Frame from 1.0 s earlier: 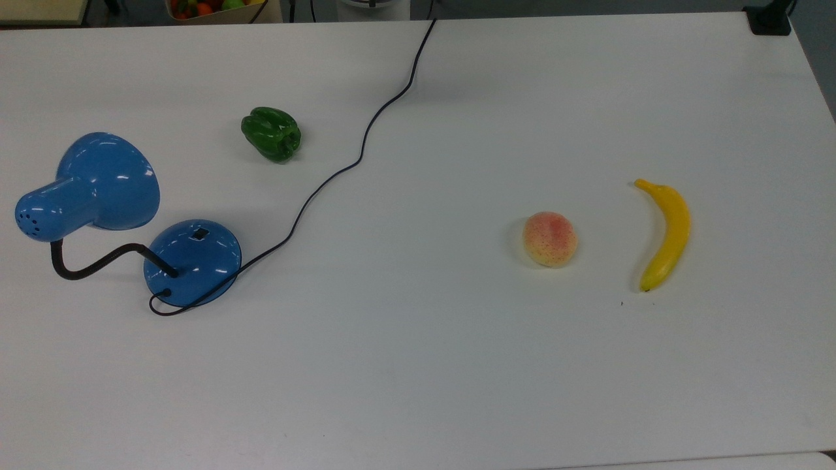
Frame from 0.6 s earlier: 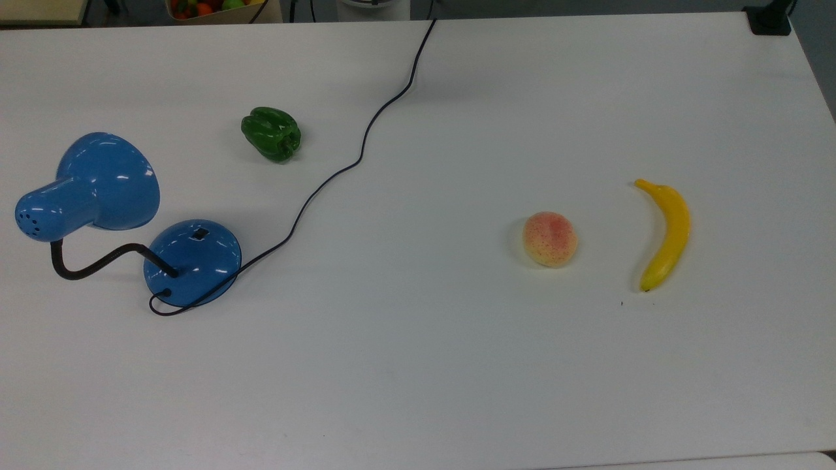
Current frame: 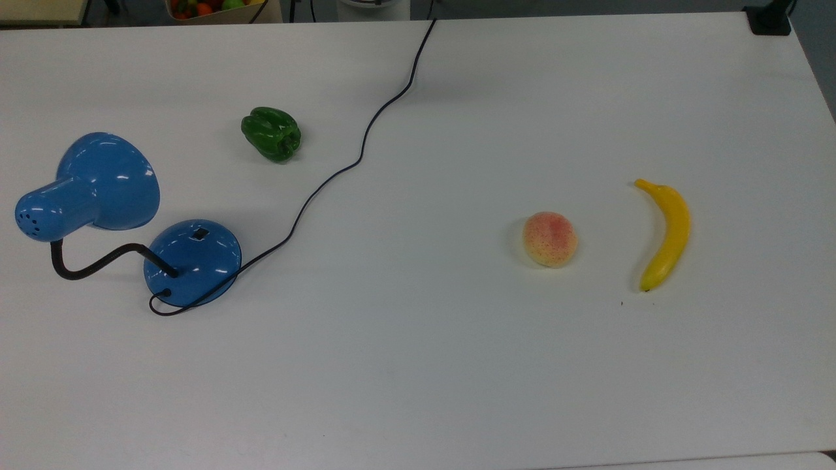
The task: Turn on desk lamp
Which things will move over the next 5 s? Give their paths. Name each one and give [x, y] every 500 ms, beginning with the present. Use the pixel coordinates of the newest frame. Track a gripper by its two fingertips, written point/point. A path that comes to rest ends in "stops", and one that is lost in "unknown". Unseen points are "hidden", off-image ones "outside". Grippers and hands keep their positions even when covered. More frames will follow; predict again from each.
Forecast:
gripper: outside outside [318, 5]/[356, 6] [339, 15]/[340, 15] [338, 44]/[338, 44] [299, 98]/[299, 98] [243, 133]/[244, 133] [218, 173]/[218, 173] [210, 203]/[211, 203] [198, 222]/[199, 222] [194, 229]/[194, 229]

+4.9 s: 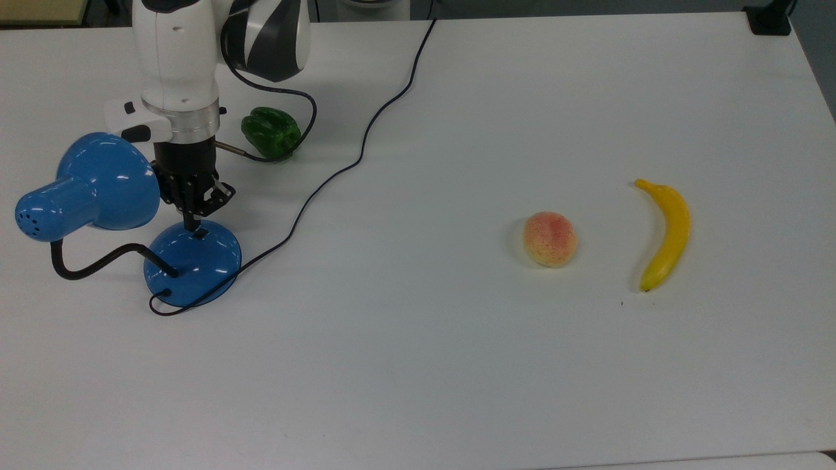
gripper: [194, 228]/[194, 228] [194, 233]/[194, 233] [194, 234]/[194, 234] [193, 236]/[194, 236] [193, 236]/[194, 236] [192, 241]/[193, 241] [192, 241]/[193, 241] [210, 197]/[210, 197] [280, 134]/[280, 134] [325, 46]/[326, 46] [313, 4]/[330, 5]

